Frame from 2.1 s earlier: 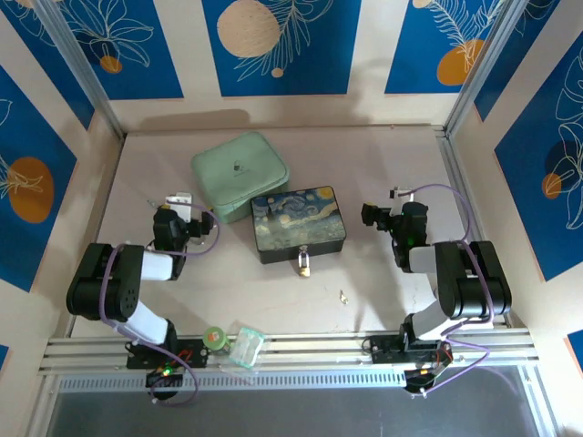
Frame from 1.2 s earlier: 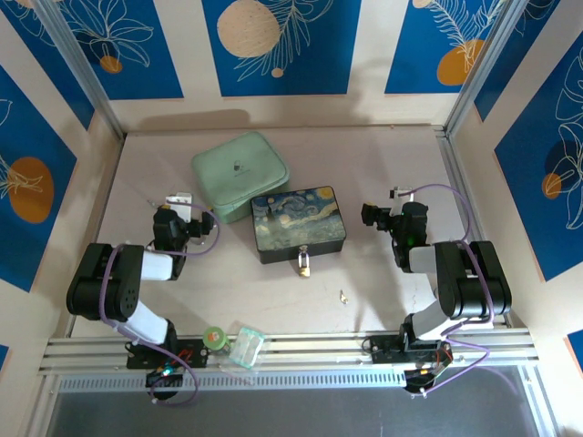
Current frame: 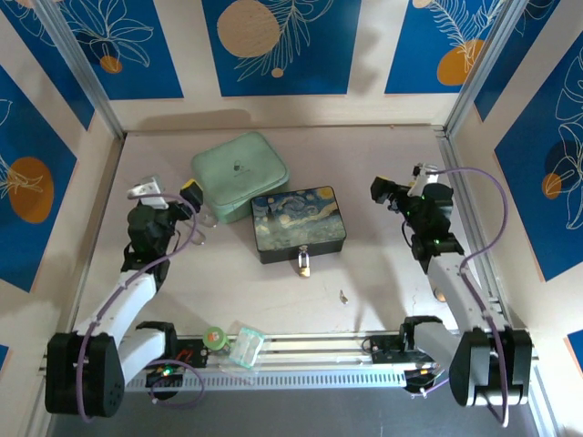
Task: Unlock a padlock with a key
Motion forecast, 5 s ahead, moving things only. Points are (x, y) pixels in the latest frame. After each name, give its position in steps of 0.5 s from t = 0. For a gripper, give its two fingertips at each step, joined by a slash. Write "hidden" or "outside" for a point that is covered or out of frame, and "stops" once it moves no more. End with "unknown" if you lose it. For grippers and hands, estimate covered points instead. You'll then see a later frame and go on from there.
small metal key: (343, 297) (343, 297) (343, 297) (343, 297) hidden hidden (313, 267) (311, 262) (305, 247) (299, 225) (301, 221)
left gripper: (195, 181)/(192, 180) (236, 204)/(233, 201) (278, 244)/(275, 241) (291, 247)/(289, 244) (294, 245)/(292, 242) (295, 245)/(292, 245) (304, 247)/(296, 258) (307, 251)/(301, 261) (303, 240)/(300, 244) (296, 216)/(294, 219) (301, 214)/(299, 218)
right gripper: (376, 178)/(379, 178) (366, 222)/(370, 220) (337, 279)/(346, 276) (340, 297)/(351, 293) (341, 299)/(349, 297) (339, 294)/(342, 292) (323, 274)/(325, 272) (315, 263)/(317, 261) (313, 248)/(317, 248) (313, 227)/(321, 231) (302, 223)/(307, 231)

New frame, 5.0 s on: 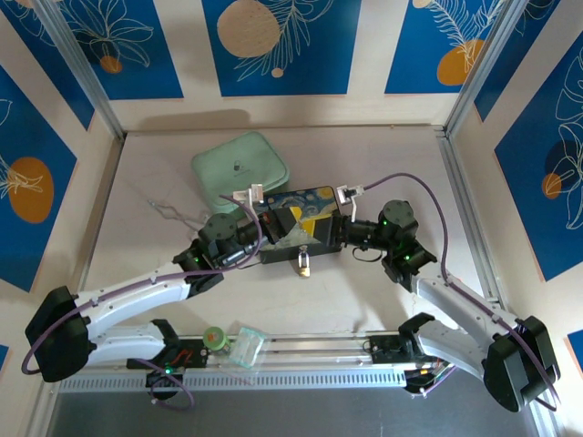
small metal key: (301, 221) (301, 222) (301, 222) (302, 221) (301, 223) (302, 226) (317, 239) (331, 252) (335, 255) (336, 259) (331, 269)
left gripper: (301, 214)/(299, 218) (301, 214)/(299, 218) (301, 213)/(299, 218) (302, 213)/(300, 218) (302, 214)/(299, 219) (302, 216)/(290, 223) (306, 233)/(279, 239) (311, 259)/(289, 260) (312, 269)/(293, 269) (309, 269)/(297, 270) (311, 264)/(303, 269)
right gripper: (302, 223)/(307, 231) (302, 226)/(306, 232) (302, 225)/(305, 230) (302, 225)/(304, 228) (302, 225)/(303, 228) (303, 229)/(305, 231) (318, 239)/(319, 242) (333, 251)/(334, 254) (336, 254)/(337, 256) (337, 258)/(338, 260) (332, 268)/(333, 271)

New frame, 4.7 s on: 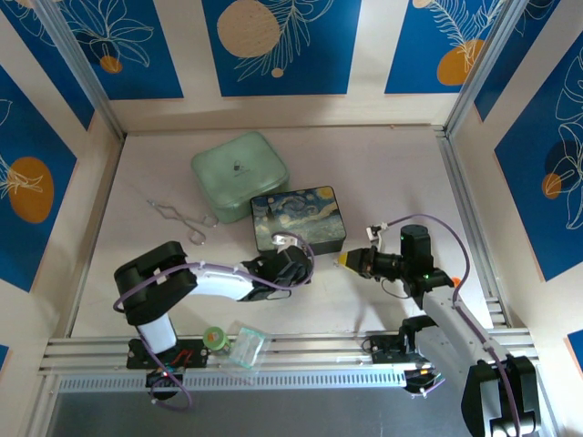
small metal key: (336, 261) (327, 275) (322, 277) (319, 274) (314, 265) (314, 259) (316, 258) (317, 256) (313, 254) stops
brass padlock: hidden (309, 261) (309, 259) (306, 251) (304, 248) (303, 245) (303, 245) (303, 243) (303, 242) stops
Starry Night tin box: (299, 224) (296, 220) (293, 218) (292, 217) (289, 215) (287, 213) (284, 211) (283, 208) (280, 206) stops
left gripper: (308, 268)/(299, 270) (313, 262)/(306, 267) (314, 259)/(307, 265) (312, 252)/(304, 259) (310, 248)/(302, 254) (308, 245)/(301, 251) (308, 244)/(301, 250) (308, 243)/(301, 249) (306, 241)/(300, 247) stops
right gripper: (337, 259)/(338, 262) (329, 273)/(330, 277) (324, 276)/(325, 280) (320, 273)/(321, 277) (315, 264)/(316, 267) (315, 257)/(316, 261) (318, 254)/(319, 258) (318, 253)/(319, 256) (314, 252)/(315, 256) stops

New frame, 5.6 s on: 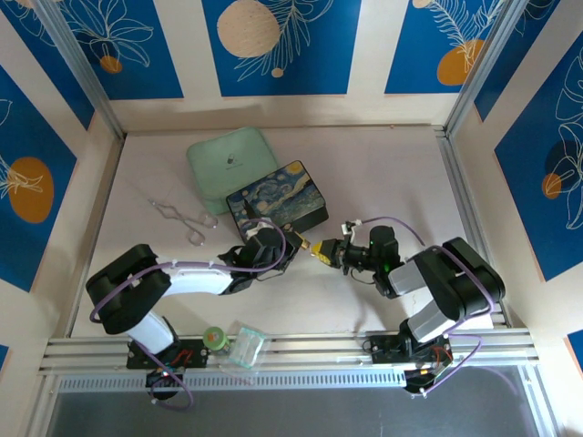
small metal key: (309, 250) (312, 249) (312, 247) (313, 249) (315, 254) (318, 258) (323, 261) (318, 257) (311, 249) (309, 245) (308, 244)
brass padlock: (300, 240) (300, 240) (300, 238) (300, 238) (302, 241) (302, 243) hidden (298, 259) stops
Starry Night tin box: (277, 205) (277, 205) (277, 203) (278, 203) (280, 205) (283, 210) (285, 218) stops
left gripper: (304, 239)/(298, 246) (304, 239)/(298, 245) (304, 237)/(298, 243) (305, 238)/(299, 244) (306, 240)/(300, 247) (307, 247)/(299, 253) (306, 257)/(297, 263) (301, 243)/(294, 249) (306, 236)/(299, 243) (309, 239)/(305, 245) (308, 239)/(305, 243)
right gripper: (311, 248)/(312, 251) (312, 246)/(313, 249) (312, 244)/(313, 247) (314, 246)/(315, 250) (316, 251)/(317, 255) (319, 255)/(320, 259) (323, 257)/(324, 261) (317, 253)/(319, 256) (310, 245)/(312, 249) (308, 240)/(310, 244) (307, 239)/(310, 244)

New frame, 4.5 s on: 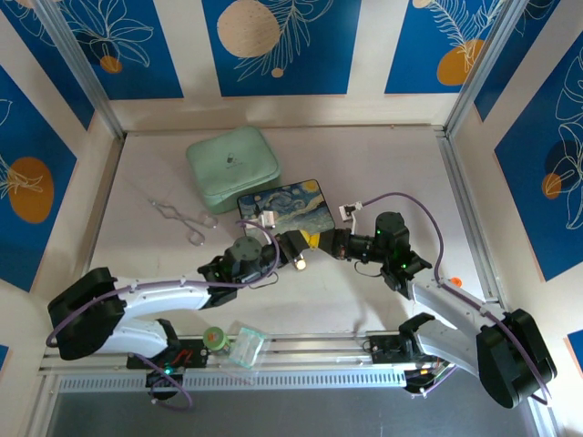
small metal key: (309, 245) (308, 244) (307, 231) (306, 218) (306, 212) (305, 211) (304, 211) (306, 214) (311, 217) (316, 221) (323, 231)
left gripper: (309, 239)/(305, 245) (308, 239)/(305, 243) (306, 224)/(304, 228) (305, 209)/(302, 213) (305, 203)/(302, 208) (304, 201)/(301, 206) (303, 201)/(301, 206) (304, 207)/(297, 213) (306, 215)/(292, 223) (308, 223)/(286, 234) (307, 246)/(287, 252)
right gripper: (308, 240)/(310, 244) (307, 239)/(310, 244) (313, 225)/(315, 229) (319, 210)/(321, 214) (313, 204)/(316, 212) (306, 206)/(308, 215) (302, 209)/(304, 215) (304, 213)/(306, 217) (310, 218)/(312, 222) (317, 222)/(318, 226) (324, 232)/(325, 236)

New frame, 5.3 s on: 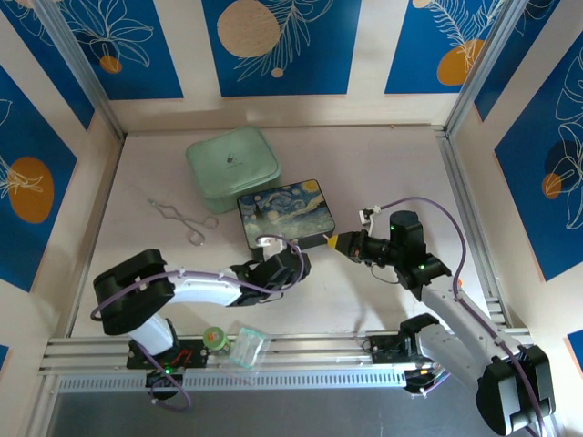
small metal key: (327, 239) (328, 241) (324, 247) (318, 256) (311, 262) (300, 254) (300, 248) (300, 243) (300, 241) (300, 243) (302, 249)
brass padlock: hidden hidden hidden hidden (294, 247) (291, 239) (290, 237) (290, 235) (290, 233) (289, 235) (289, 239)
Starry Night tin box: (286, 219) (286, 219) (284, 218) (282, 216) (279, 215) stops
left gripper: (307, 261)/(288, 265) (305, 261)/(293, 265) (303, 258)/(294, 262) (302, 253)/(293, 258) (300, 247)/(292, 253) (298, 239)/(290, 245) (297, 236)/(290, 243) (296, 233)/(289, 240) (295, 231)/(289, 238) (296, 233)/(289, 240) (295, 238)/(288, 244)
right gripper: (328, 239)/(329, 243) (329, 242)/(329, 245) (325, 248)/(326, 251) (319, 257)/(320, 260) (312, 262)/(312, 266) (301, 255)/(302, 258) (301, 249)/(302, 252) (301, 244)/(301, 248) (301, 241)/(302, 245) (300, 242)/(301, 246) (304, 249)/(305, 252)

